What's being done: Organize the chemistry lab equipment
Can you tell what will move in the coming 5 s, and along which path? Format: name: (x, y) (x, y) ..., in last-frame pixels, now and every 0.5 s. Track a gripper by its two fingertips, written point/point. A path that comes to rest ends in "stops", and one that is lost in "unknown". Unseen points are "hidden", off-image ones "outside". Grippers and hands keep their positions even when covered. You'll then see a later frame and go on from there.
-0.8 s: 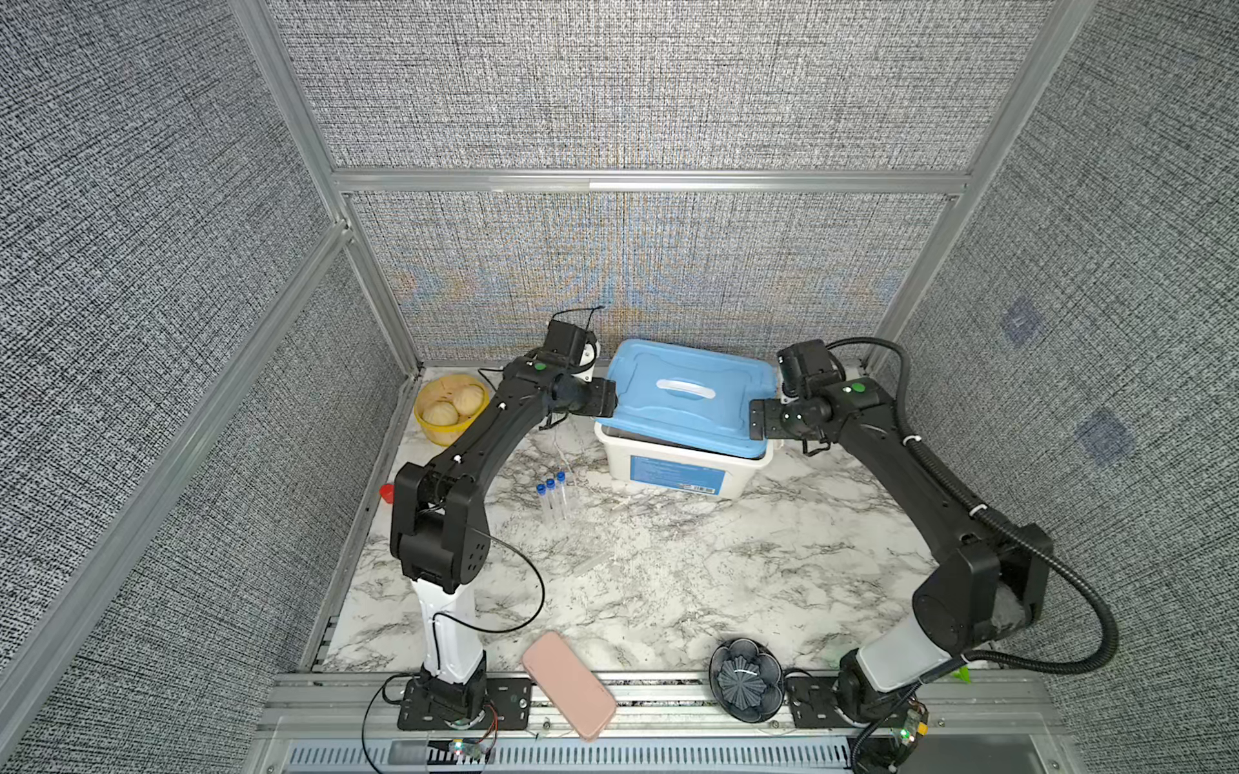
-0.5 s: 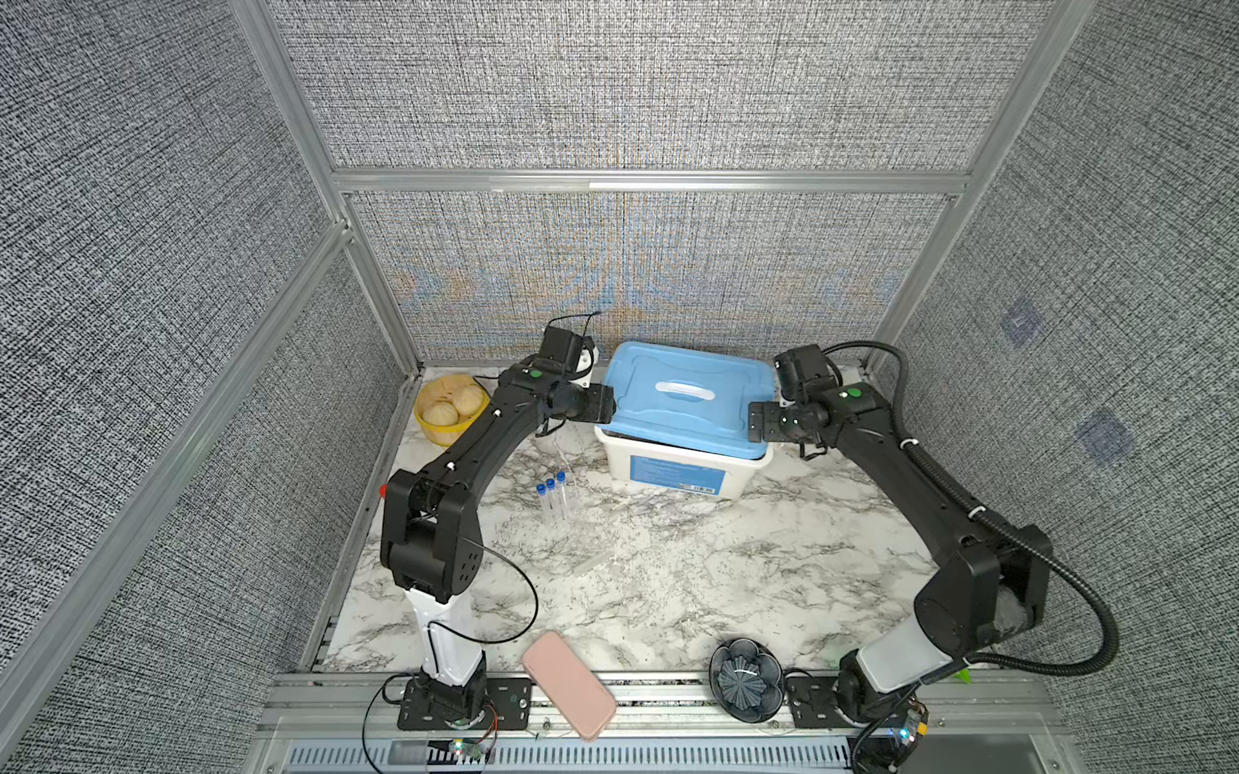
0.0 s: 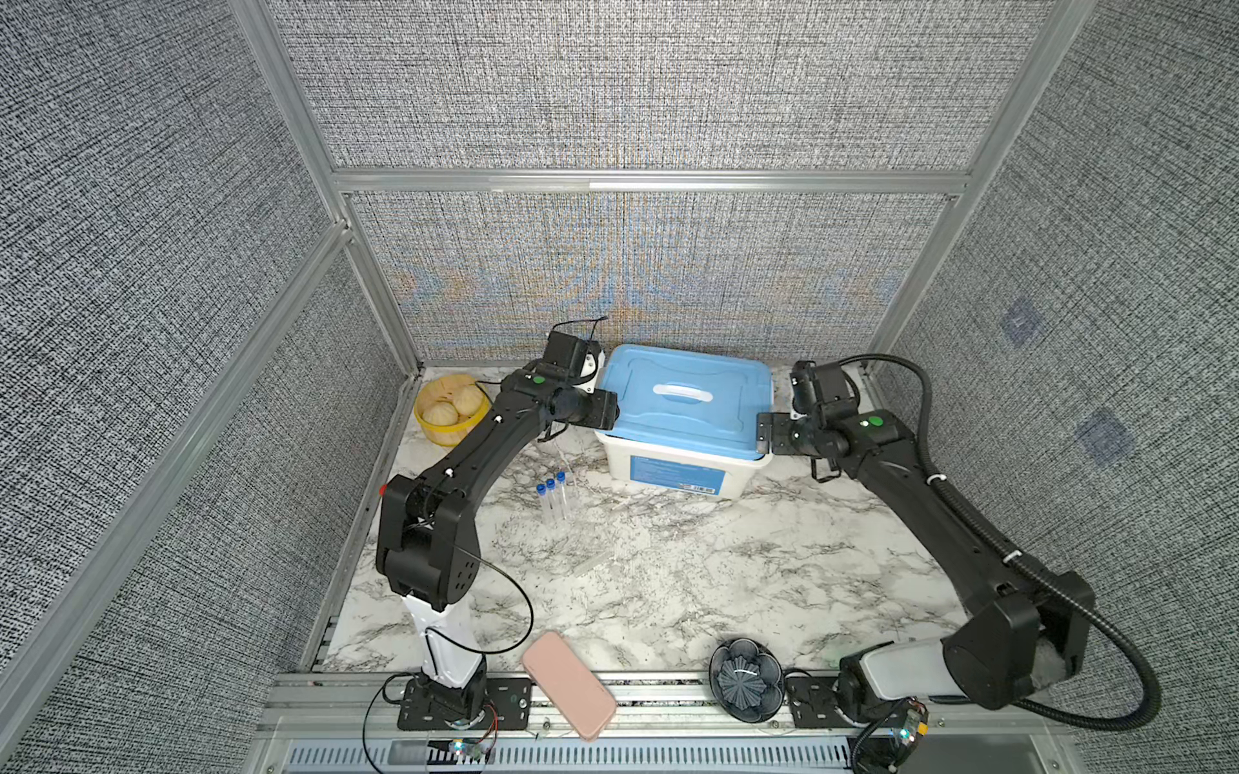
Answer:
robot's right gripper: (762, 431)/(815, 432) (757, 412)/(810, 413) (748, 431)/(799, 432) (771, 417)/(818, 429) (770, 414)/(785, 436) (760, 410)/(767, 428) stops

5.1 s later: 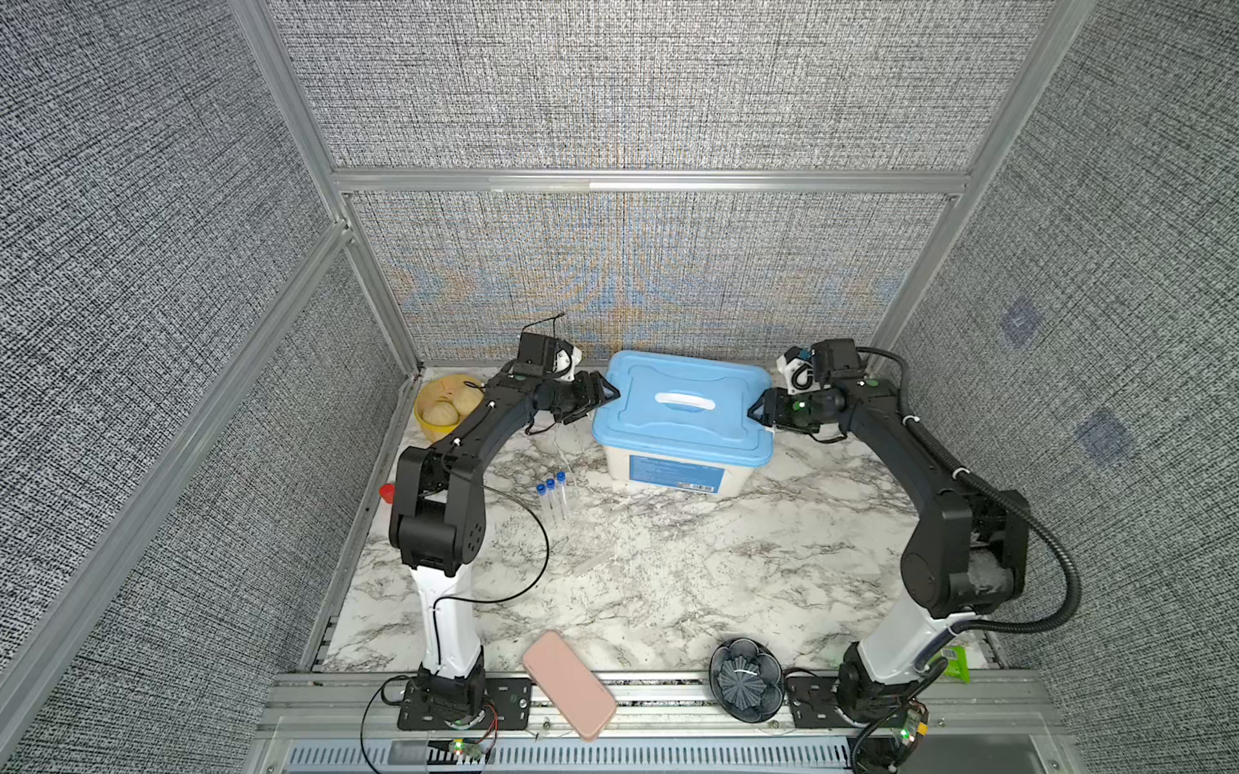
robot's left gripper: (595, 407)/(619, 394) (597, 401)/(611, 394) (600, 399)/(615, 396) (599, 396)/(613, 395) (585, 393)/(613, 389) (523, 378)/(566, 372) (441, 459)/(496, 447) (448, 476)/(499, 471) stops
robot's right gripper: (750, 415)/(771, 420) (749, 416)/(770, 420) (746, 415)/(767, 421) (739, 408)/(761, 413) (740, 411)/(768, 417) (781, 398)/(826, 408) (813, 461)/(865, 472) (784, 482)/(831, 481) (773, 463)/(818, 460) (773, 468)/(817, 465) unknown

